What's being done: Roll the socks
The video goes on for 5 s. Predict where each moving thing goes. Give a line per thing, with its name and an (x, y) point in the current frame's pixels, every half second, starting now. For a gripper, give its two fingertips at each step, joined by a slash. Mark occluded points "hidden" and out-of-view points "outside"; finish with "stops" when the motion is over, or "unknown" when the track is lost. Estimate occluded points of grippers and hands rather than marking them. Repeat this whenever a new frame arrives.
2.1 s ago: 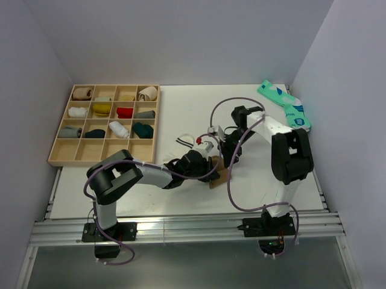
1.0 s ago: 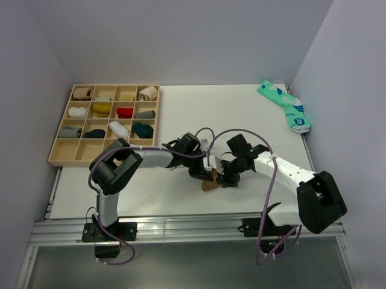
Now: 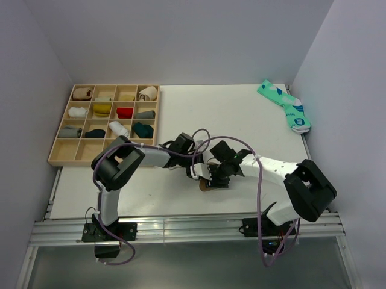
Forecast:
robot's left gripper: (209, 181)/(210, 181) (204, 182)/(205, 181) (194, 179)/(196, 178) (194, 173)/(198, 174) (196, 174)/(200, 176) (198, 177)/(203, 179) (200, 179)/(205, 182) (205, 181)/(206, 181) (209, 180)/(209, 180) (207, 179)/(207, 179) (206, 177)/(206, 177)
robot's right gripper: (215, 187)/(213, 178) (211, 187)/(209, 180) (210, 187)/(208, 182) (210, 186)/(209, 182) (210, 186)/(209, 183) (210, 186)/(210, 183) (210, 185)/(210, 183) (211, 185)/(211, 183) (212, 180)/(212, 176) (218, 170)/(219, 165) (227, 174)/(228, 165)

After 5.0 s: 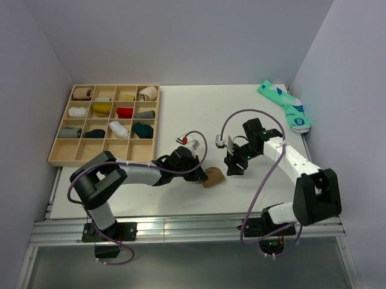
brown sock: (213, 177) (213, 177) (212, 177) (212, 176) (210, 176) (206, 175) (202, 173) (201, 171) (202, 170) (202, 170) hidden
robot's left gripper: (206, 177)/(206, 177) (207, 176)/(207, 176) (208, 175)/(208, 175) (208, 175)/(208, 175) (207, 174)/(207, 174) (207, 173)/(207, 173) (189, 169)/(193, 167) (193, 185)/(198, 179) (200, 182)/(203, 174) (204, 174)/(206, 166) (205, 174)/(207, 165)
robot's right gripper: (227, 174)/(228, 165) (227, 179)/(227, 168) (223, 180)/(221, 166) (220, 185)/(217, 172) (218, 183)/(215, 171) (216, 178)/(215, 171) (212, 176)/(212, 169) stops

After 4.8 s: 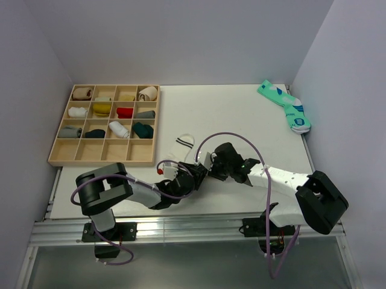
brown sock: hidden hidden hidden (206, 172) (207, 172) (204, 168) (191, 153) (164, 139) (117, 129) (89, 127) (77, 133)
robot's left gripper: (204, 174)/(207, 165) (205, 173)/(208, 164) (207, 172)/(209, 163) (210, 171)/(211, 164) (208, 171)/(210, 165) (205, 168)/(207, 163) (201, 160)/(203, 155) (156, 134)/(157, 129) (110, 129)/(110, 123) (82, 130)/(82, 124) (69, 134)/(69, 128)
robot's right gripper: (212, 173)/(214, 167) (211, 171)/(213, 165) (211, 171)/(213, 165) (212, 176)/(213, 169) (211, 177)/(212, 171) (210, 177)/(211, 167) (214, 175)/(216, 163) (223, 161)/(228, 149) (223, 158)/(228, 147) (225, 141)/(231, 131) (229, 137)/(234, 127)

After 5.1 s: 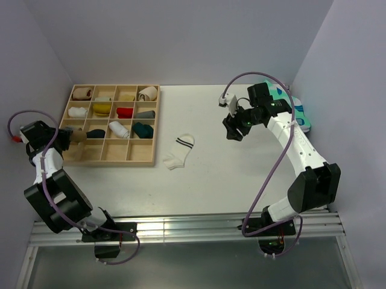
brown sock: (75, 135) (81, 140) (86, 144) (89, 146) (90, 147) (90, 149) (89, 152) stops
robot's left gripper: (69, 138)/(70, 131) (70, 141)/(71, 135) (83, 145)/(83, 139) (87, 149)/(88, 143) (87, 145)/(88, 140) (89, 153)/(90, 147) (87, 156)/(88, 150) (87, 156)/(88, 150) (87, 156)/(89, 147) (85, 154)/(88, 144) (84, 151)/(87, 141)
robot's right gripper: (228, 137)/(233, 128) (224, 135)/(230, 128) (224, 128)/(230, 121) (225, 133)/(230, 126) (227, 137)/(232, 129) stops

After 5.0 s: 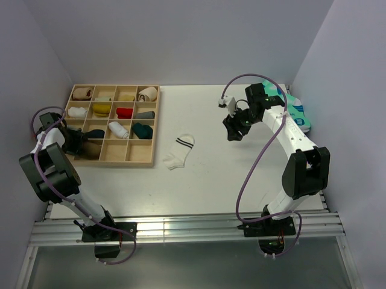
robot's left gripper: (84, 151)/(87, 141) (82, 149)/(85, 139) (84, 148)/(86, 139) (86, 145)/(88, 141) (88, 150)/(89, 146) (95, 124)/(97, 119) (134, 126)/(138, 121) (129, 104)/(134, 99) (132, 102)/(136, 97) (132, 103)/(136, 98) (133, 106)/(137, 101)
robot's right gripper: (229, 139)/(233, 131) (229, 142)/(234, 135) (229, 144)/(234, 136) (229, 145)/(233, 137) (230, 147)/(234, 139) (228, 144)/(233, 136) (194, 169)/(195, 160) (169, 164)/(171, 155) (165, 168)/(168, 159) (169, 171)/(172, 162) (172, 171)/(175, 163)

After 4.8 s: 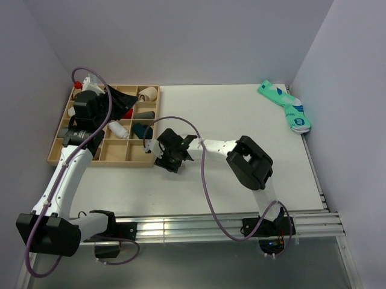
white sock with black stripes: hidden (180, 152) (182, 152) (182, 153) (183, 154) (183, 155) (187, 161) (188, 165) (187, 167) stops
robot's left gripper: (132, 103)/(136, 98) (133, 108)/(138, 103) (134, 118)/(139, 113) (134, 119)/(139, 114) (135, 123)/(140, 118) (139, 139)/(144, 135) (159, 161)/(160, 161) (163, 162)/(165, 161) (144, 134)/(148, 132) (141, 134)/(144, 132) (141, 136)/(145, 134)
robot's right gripper: (169, 171)/(172, 162) (174, 172)/(176, 164) (178, 172)/(180, 164) (180, 175)/(182, 167) (179, 175)/(181, 167) (180, 173)/(180, 171) (186, 182)/(186, 180) (196, 185)/(196, 182) (196, 183)/(195, 176) (193, 187)/(191, 178) (190, 189)/(188, 182)

